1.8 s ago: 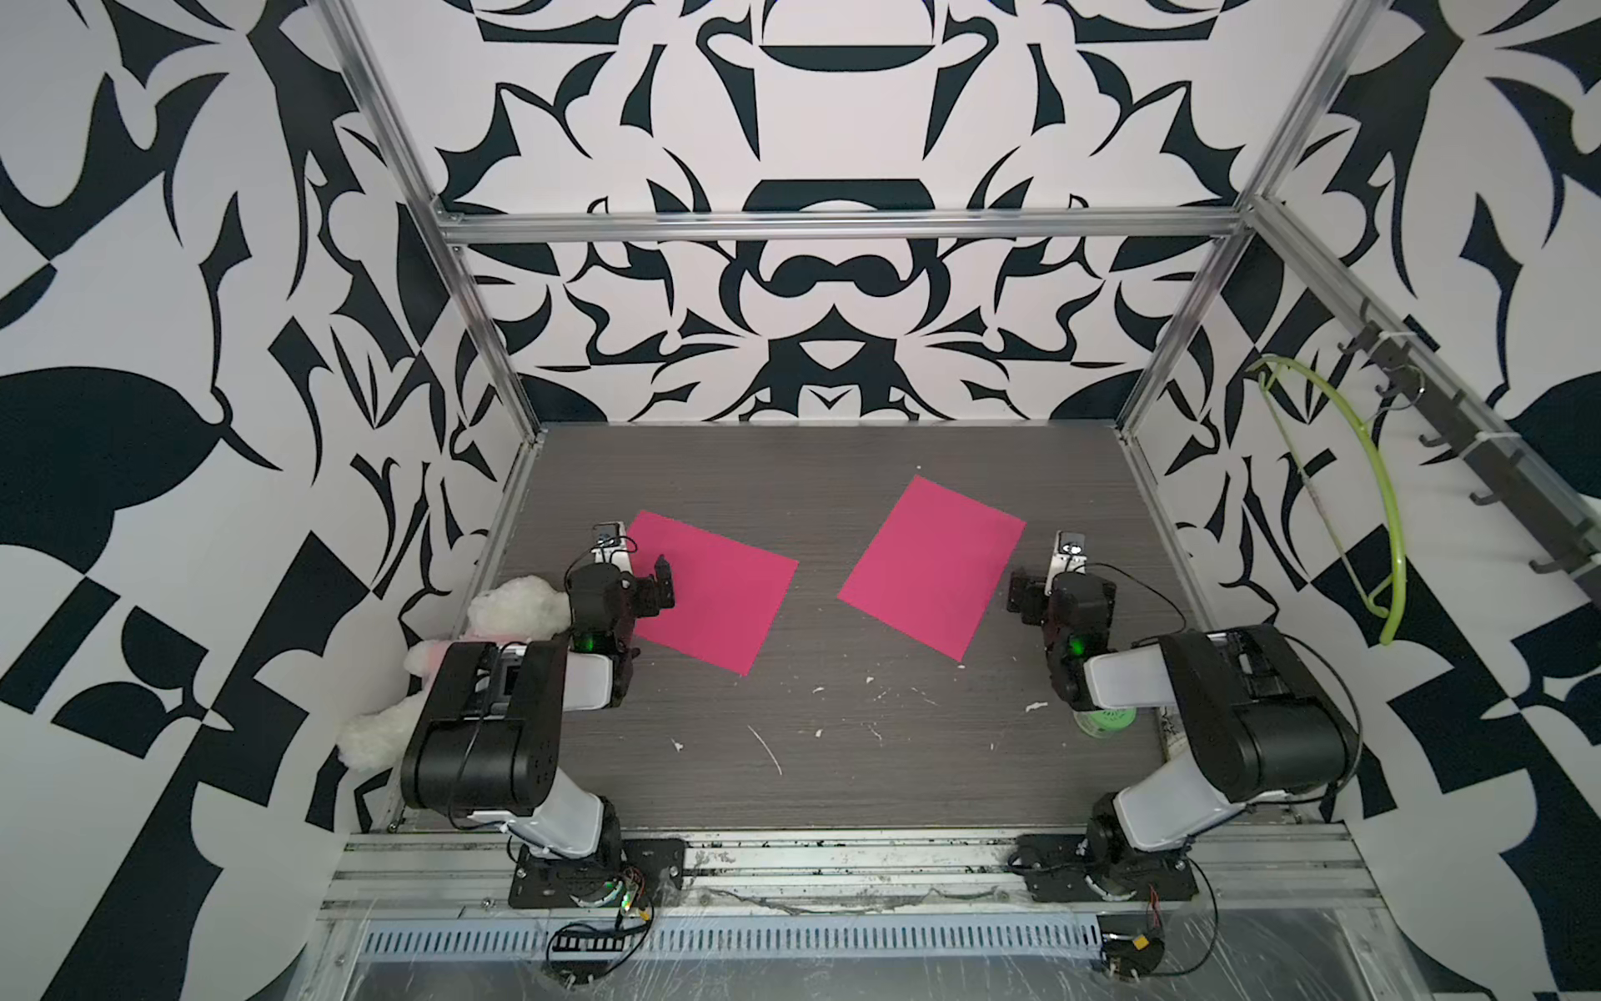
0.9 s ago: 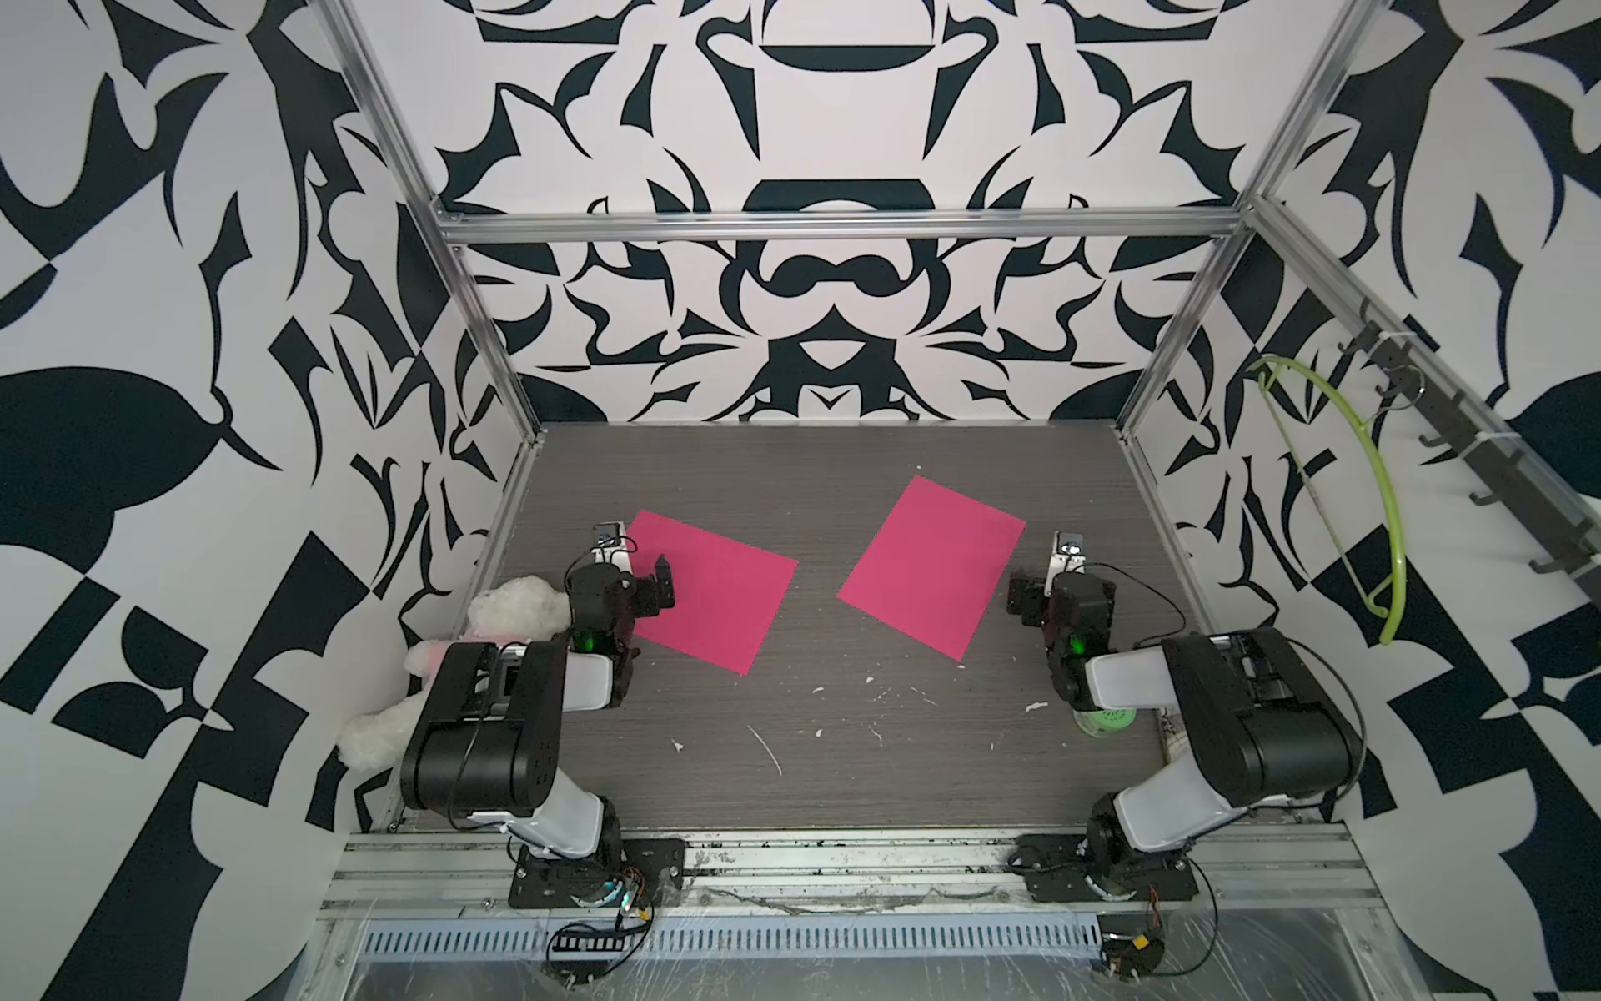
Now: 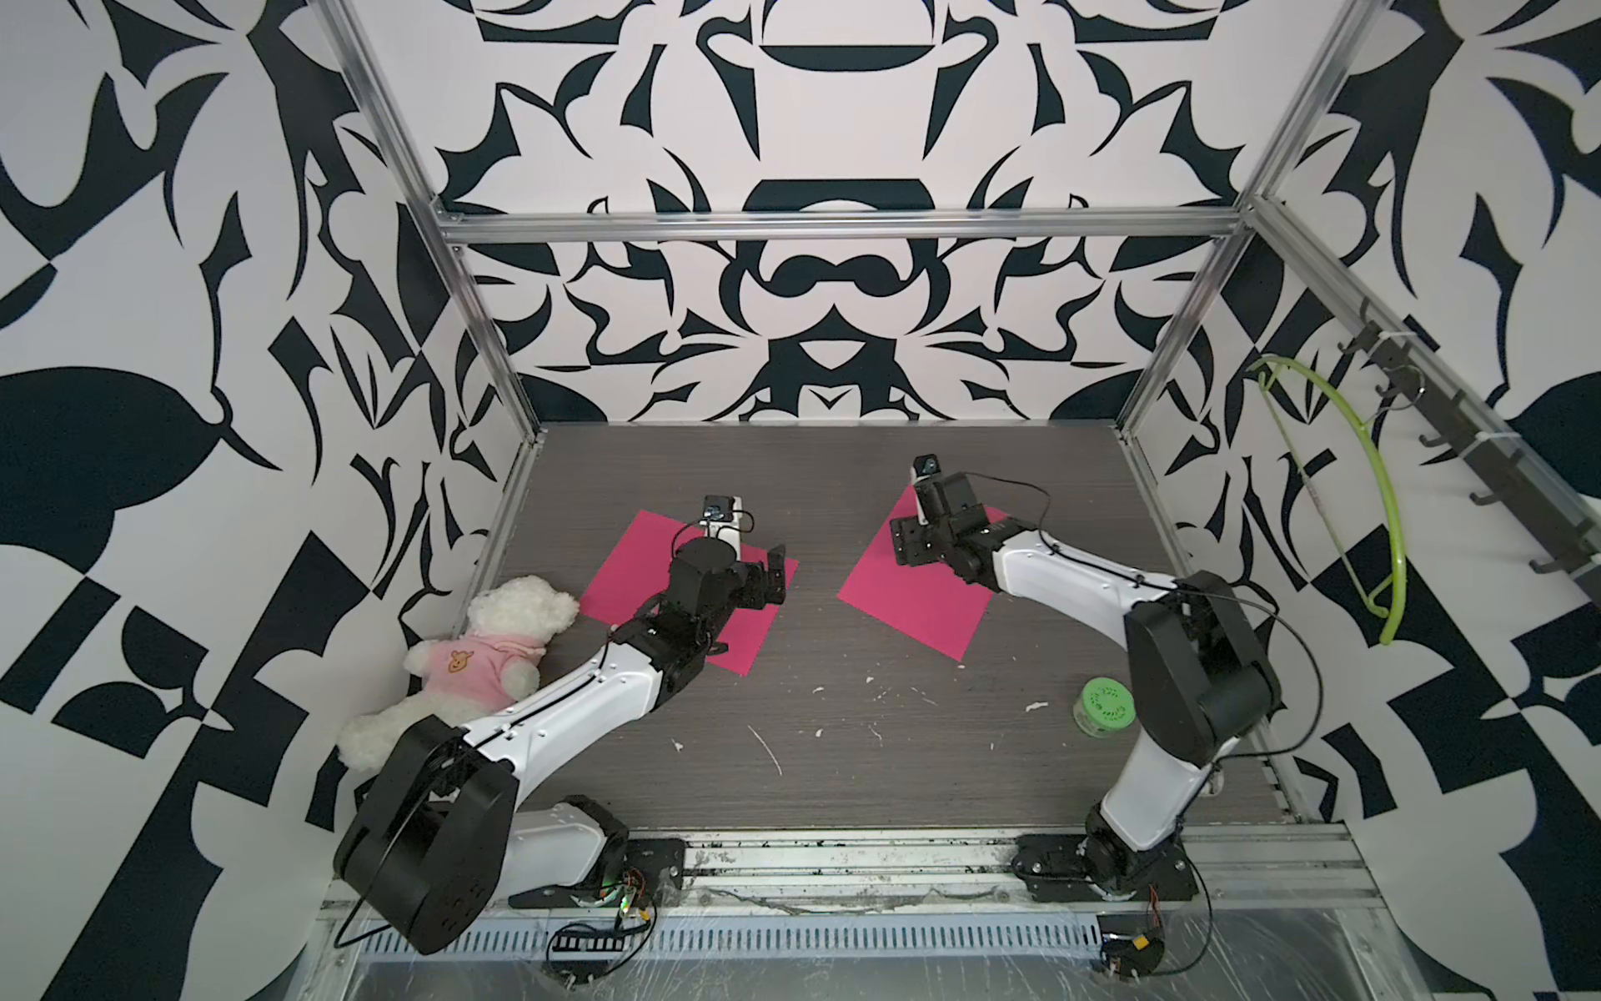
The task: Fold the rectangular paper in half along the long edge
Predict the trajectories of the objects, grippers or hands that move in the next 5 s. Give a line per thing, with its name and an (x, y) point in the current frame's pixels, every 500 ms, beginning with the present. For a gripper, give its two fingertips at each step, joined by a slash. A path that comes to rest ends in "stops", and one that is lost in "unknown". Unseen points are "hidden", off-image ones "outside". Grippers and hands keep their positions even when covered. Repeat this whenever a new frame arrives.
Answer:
pink rectangular paper: (933, 566) (928, 568) (903, 591) (898, 596) (898, 598) (898, 597) (898, 596) (900, 596) (901, 605) stops
robot's left gripper: (725, 550)/(785, 554) (725, 583)/(785, 583) (720, 591)/(780, 589) (742, 597)/(801, 597) (806, 585)/(861, 589) (870, 610)/(907, 616) (878, 625)/(901, 627) (882, 626)/(899, 627) (881, 632)/(898, 630) (877, 654)/(895, 650) (877, 652)/(895, 647)
robot's right gripper: (896, 535)/(940, 526) (848, 581)/(875, 576) (826, 627)/(854, 618) (832, 598)/(877, 590) (906, 561)/(949, 572) (957, 540)/(989, 560) (946, 516)/(974, 534) (932, 532)/(957, 547) (944, 527)/(978, 545) (936, 520)/(965, 537) (928, 552)/(949, 569)

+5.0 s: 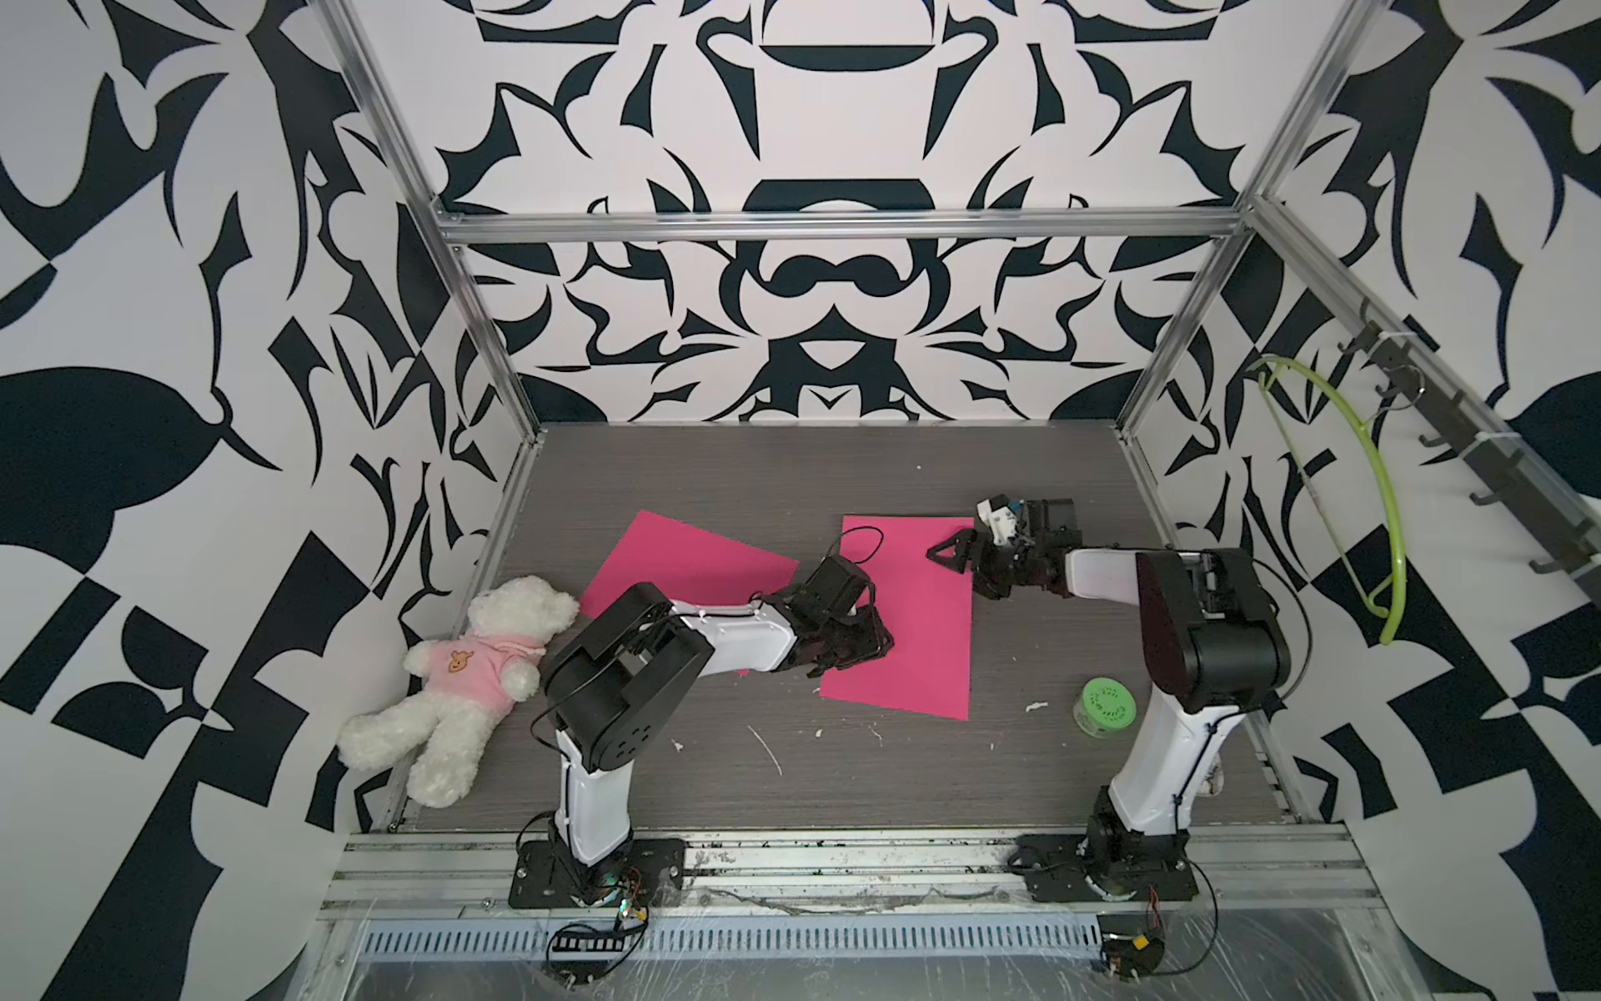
robot's left gripper: (877, 652)/(895, 646) (878, 651)/(895, 644) (871, 646)/(913, 629) (833, 626)/(880, 615) (817, 635)/(841, 629) (820, 634)/(841, 629) (821, 634)/(841, 630) (824, 631)/(843, 627) stops
robot's right gripper: (929, 555)/(949, 573) (936, 594)/(952, 608) (948, 600)/(948, 600) (933, 594)/(933, 594) (921, 602)/(925, 605) (923, 589)/(934, 597) (935, 593)/(943, 598) (938, 598)/(941, 600) (943, 601)/(948, 605) (948, 604)/(948, 604) (937, 589)/(937, 589)

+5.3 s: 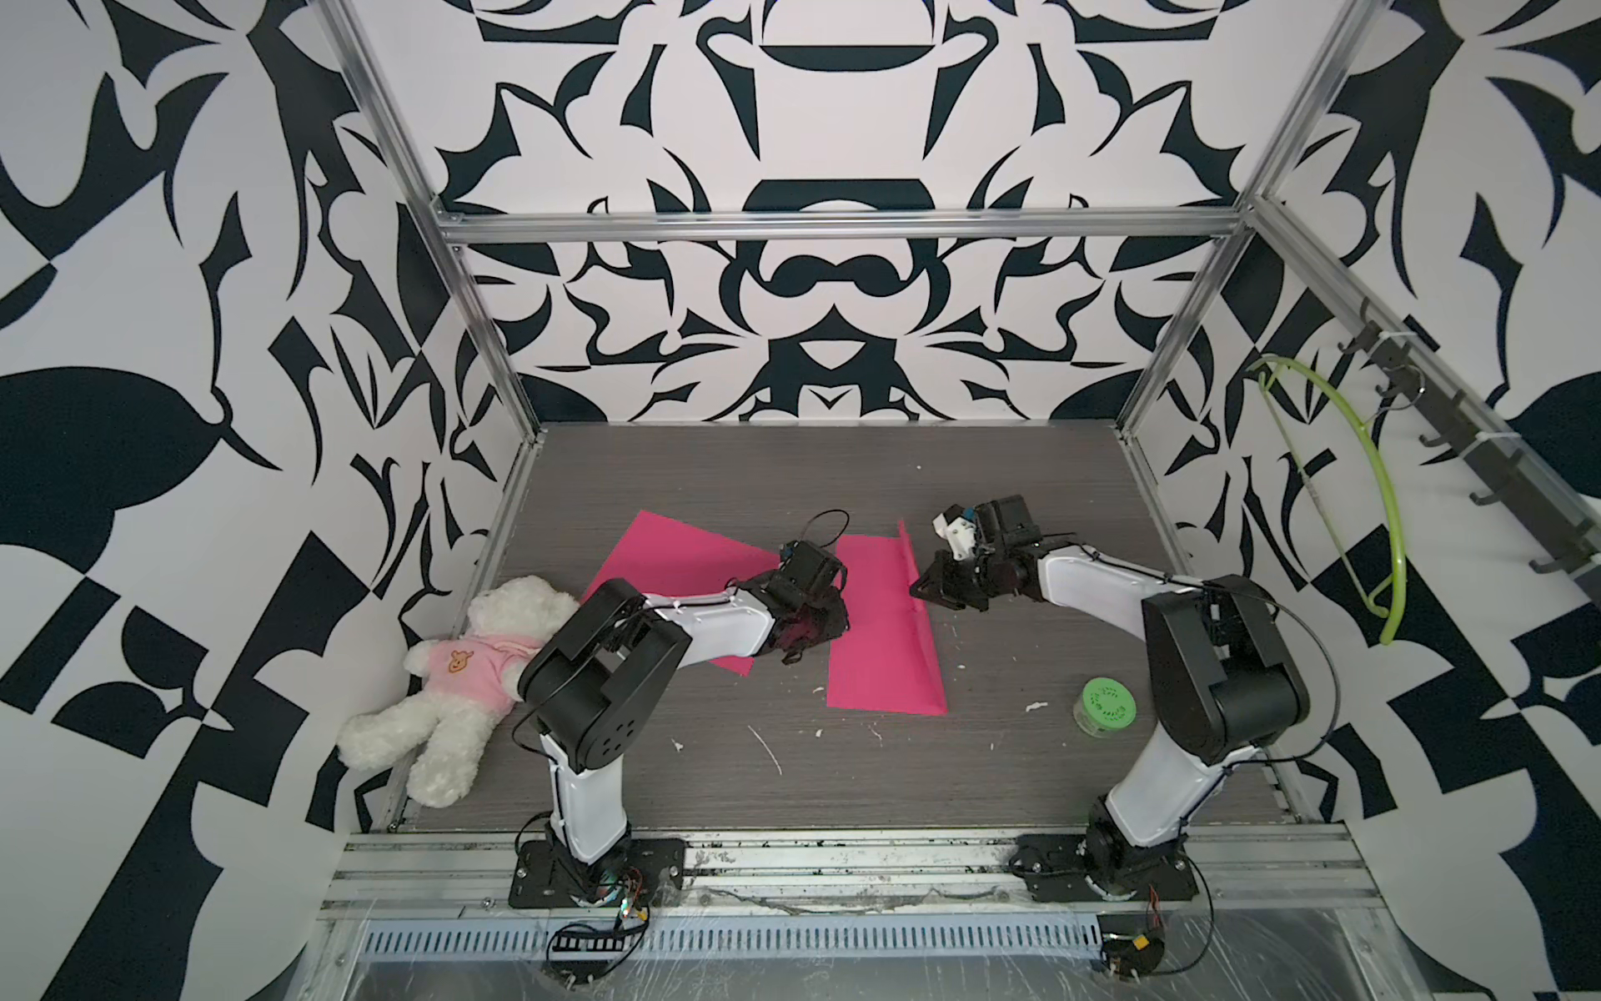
robot's left gripper: (836, 630)/(843, 628) (836, 631)/(843, 628) (835, 634)/(841, 632) (835, 636)/(839, 634) (834, 636)/(842, 632) (834, 636)/(842, 632) (834, 636)/(841, 632) (826, 640)/(836, 636) (847, 645)/(849, 645) (863, 652)/(866, 651) (863, 654)/(866, 652)
robot's right gripper: (911, 592)/(911, 592) (874, 601)/(874, 601) (853, 594)/(853, 594) stops

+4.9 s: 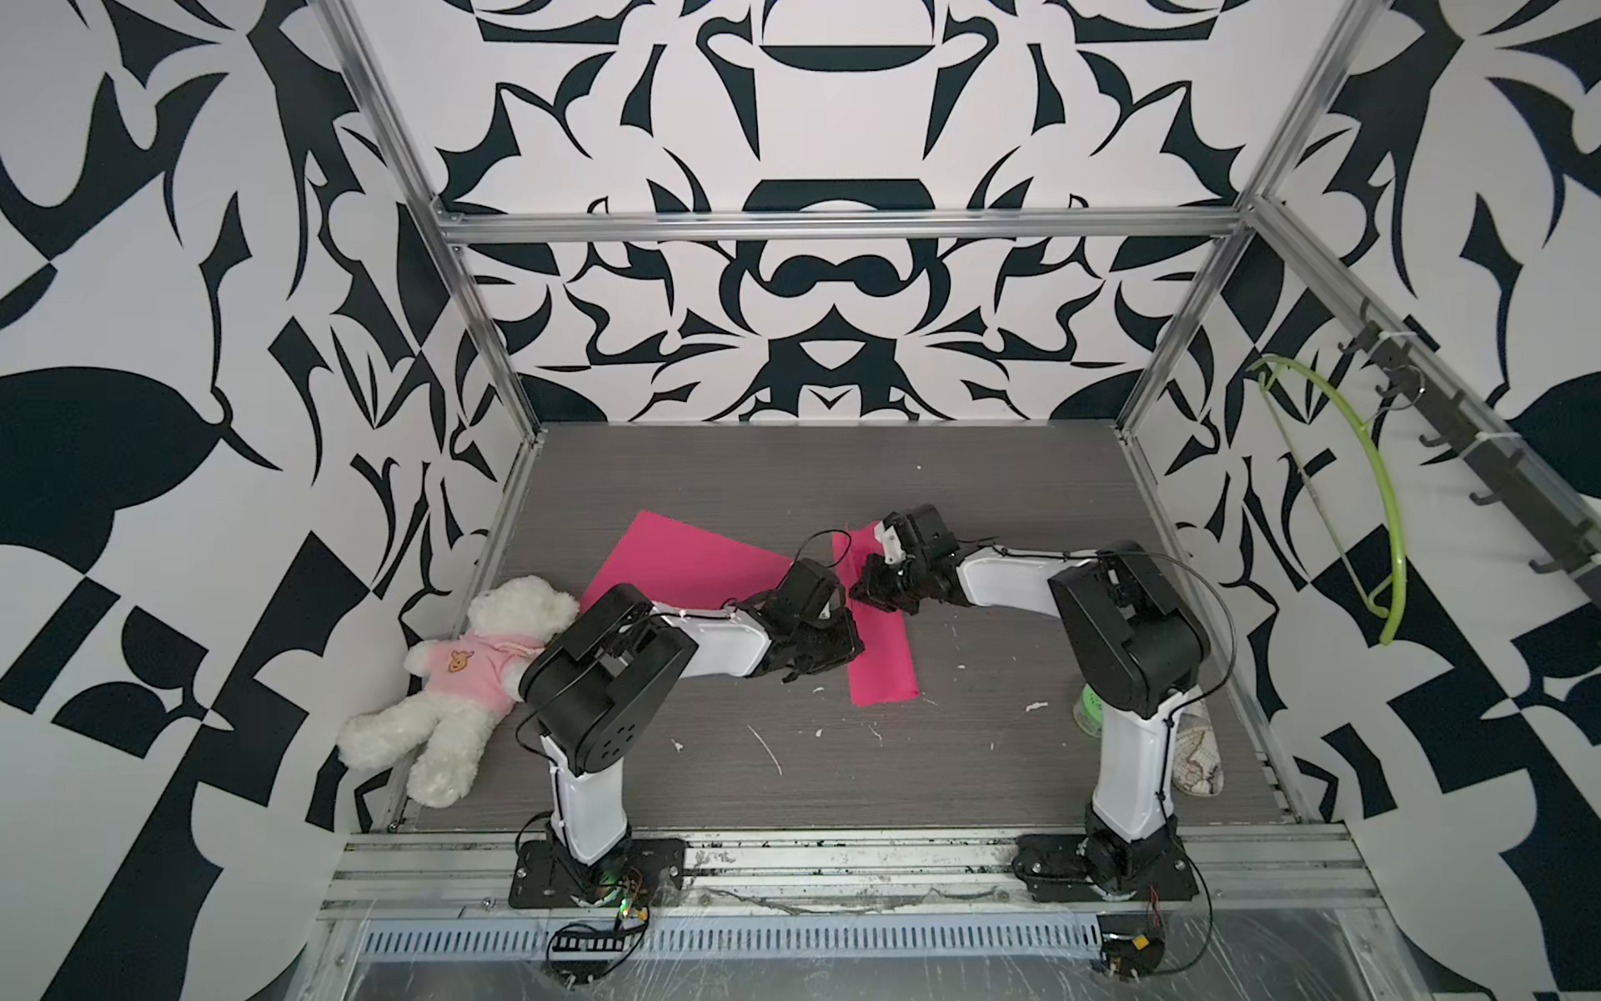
pink rectangular paper: (876, 613) (876, 613) (870, 611) (868, 608) (868, 608) (868, 608) (868, 606) (868, 590) (868, 553) (866, 543) (866, 541)
robot's left gripper: (863, 654)/(866, 652) (861, 653)/(865, 652) (863, 655)/(866, 653) (863, 655)/(866, 653) (863, 654)/(865, 653) (863, 654)/(866, 653) (861, 653)/(871, 649) (812, 636)/(846, 612) (841, 585)/(859, 568) (850, 560)/(858, 554) (856, 543)/(862, 538)
robot's right gripper: (850, 595)/(851, 595) (839, 580)/(858, 589) (875, 583)/(905, 597) (856, 601)/(879, 612) (858, 605)/(872, 612) (868, 608)/(872, 610) (872, 610)/(872, 610) (873, 586)/(873, 586) (871, 556)/(871, 556) stops

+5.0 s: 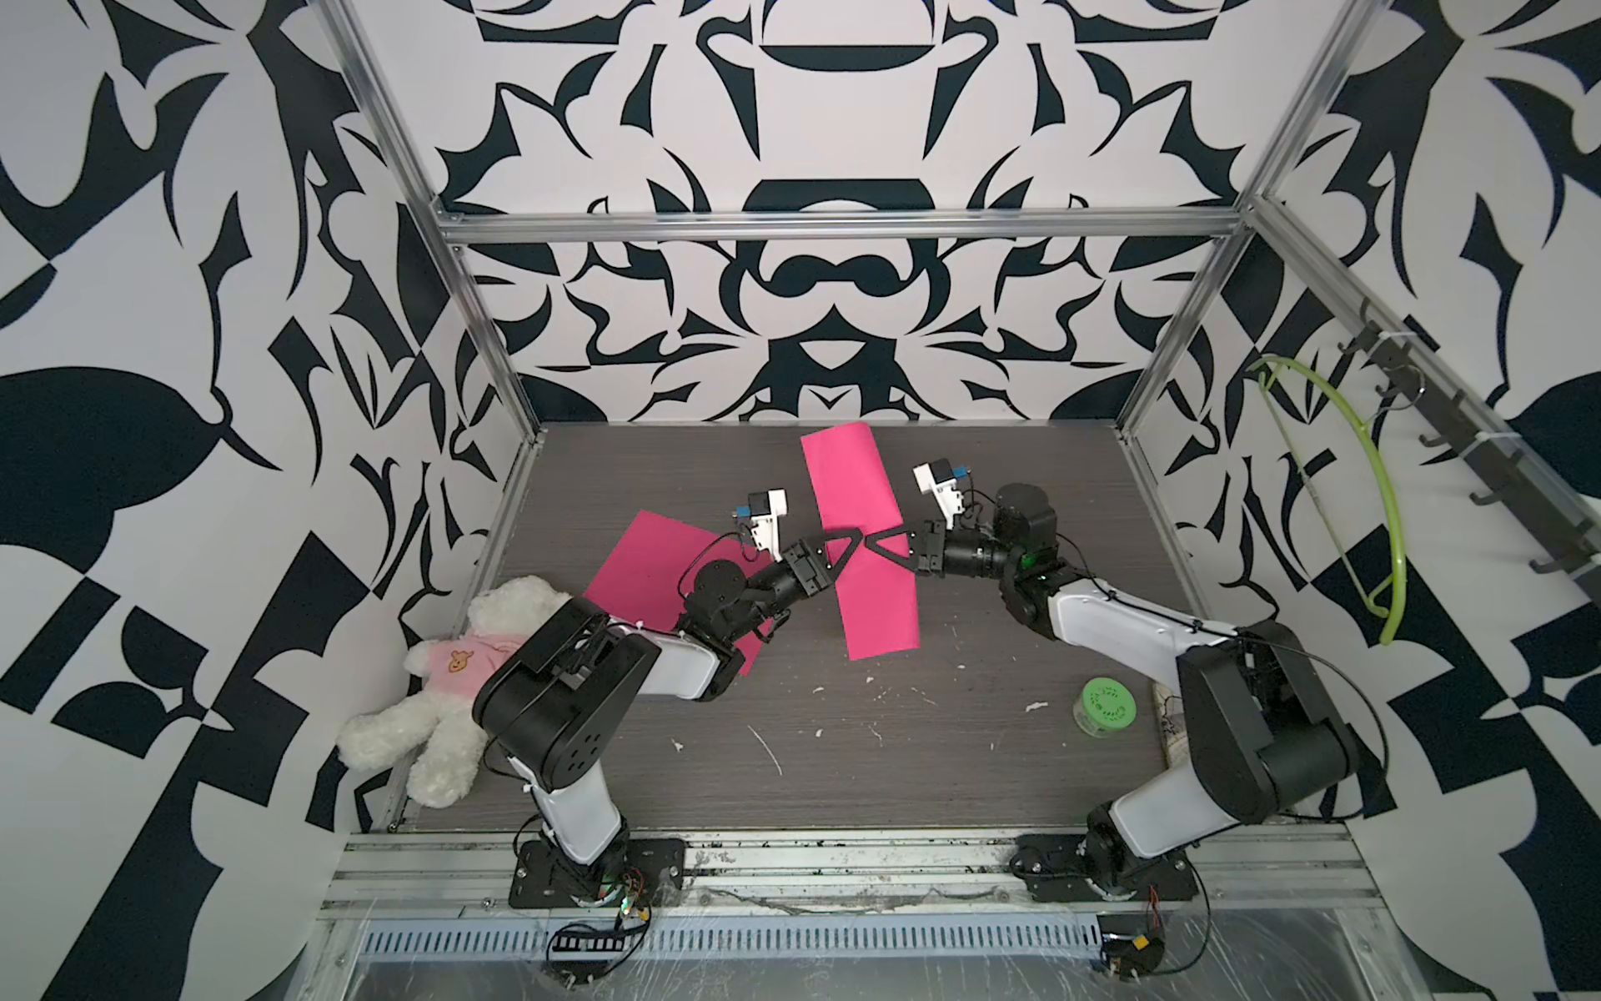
robot's right gripper: (867, 545)/(867, 545) (868, 531)/(868, 531) (869, 530)/(869, 530) (869, 528)/(870, 529) (876, 515)/(876, 515) (881, 498)/(881, 498) (884, 473)/(885, 478) (882, 454)/(882, 454) (878, 442)/(879, 446) (879, 424)/(879, 426) (881, 413)/(882, 415)

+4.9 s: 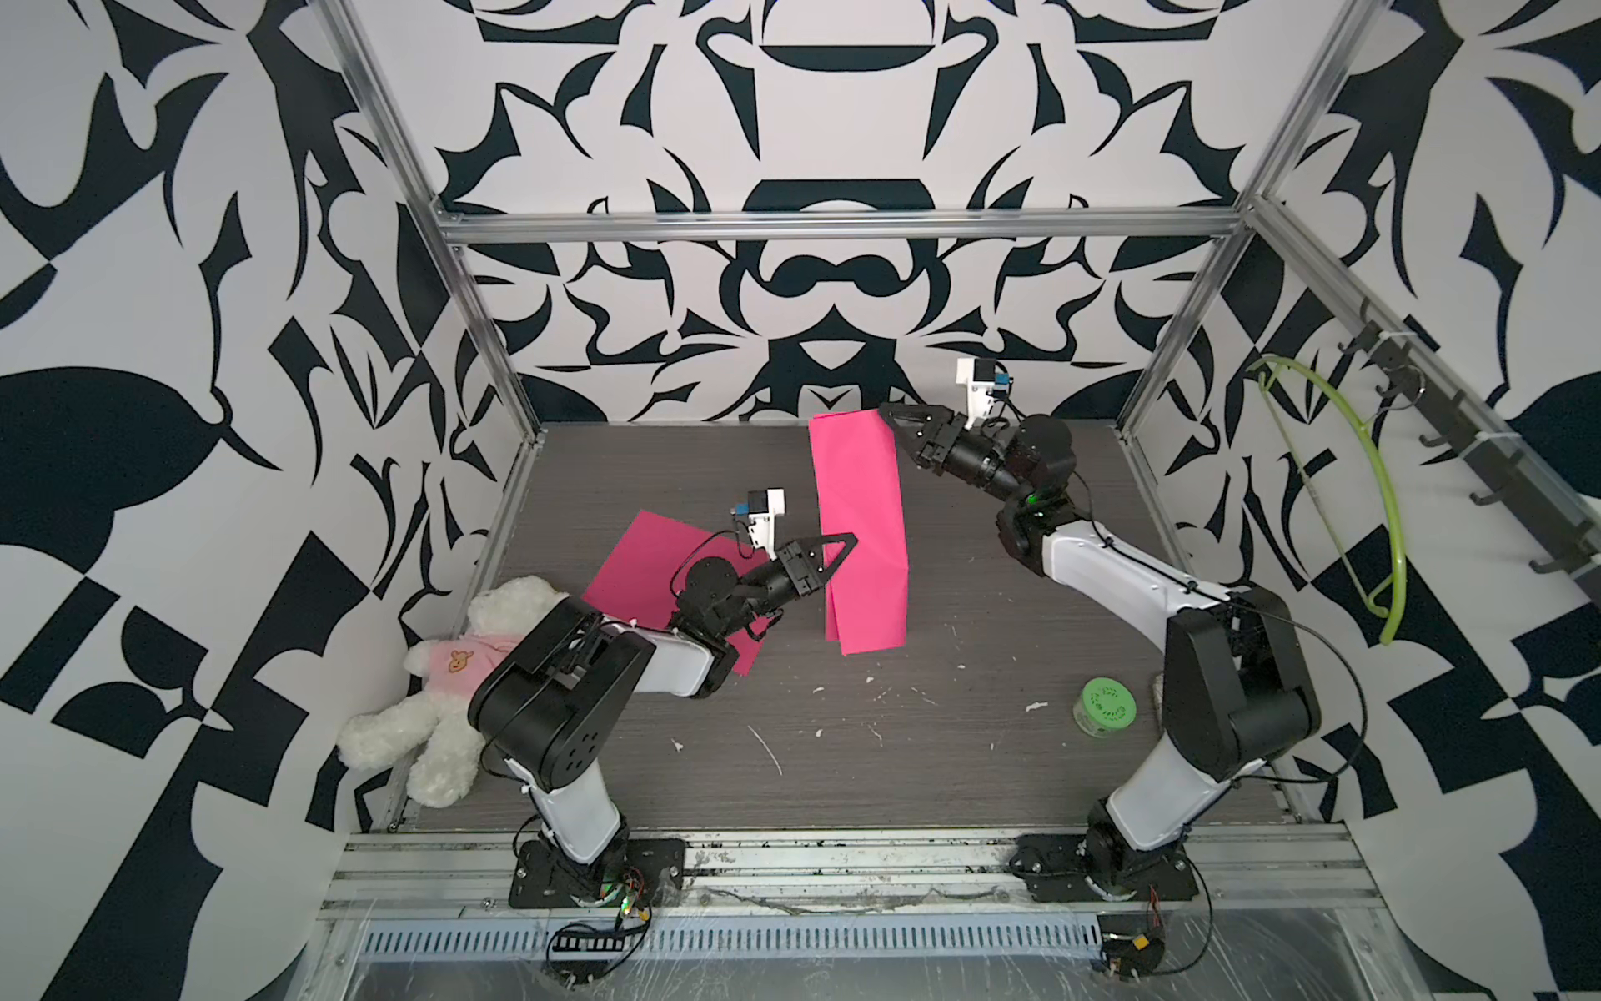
pink rectangular paper: (863, 531) (867, 520) (867, 501) (864, 479) (856, 460) (843, 444) (833, 430) (838, 458) (876, 543) (868, 591) (866, 593)
robot's left gripper: (857, 544)/(857, 544) (858, 541)/(858, 541) (863, 514)/(863, 514) (860, 492)/(860, 492) (851, 480)/(851, 480) (841, 457)/(841, 457) (826, 442)/(826, 442) (832, 467)/(832, 467) (876, 544)/(876, 544) (859, 595)/(872, 587) (822, 597)/(869, 577)
robot's right gripper: (881, 413)/(882, 418) (880, 428)/(884, 439) (890, 486)/(893, 493) (896, 495)/(899, 500) (898, 508)/(899, 508) (896, 509)/(898, 512) (898, 514)/(899, 516) (910, 516)/(938, 521) (923, 548)/(961, 548) (922, 559)/(961, 558) (908, 575)/(945, 574)

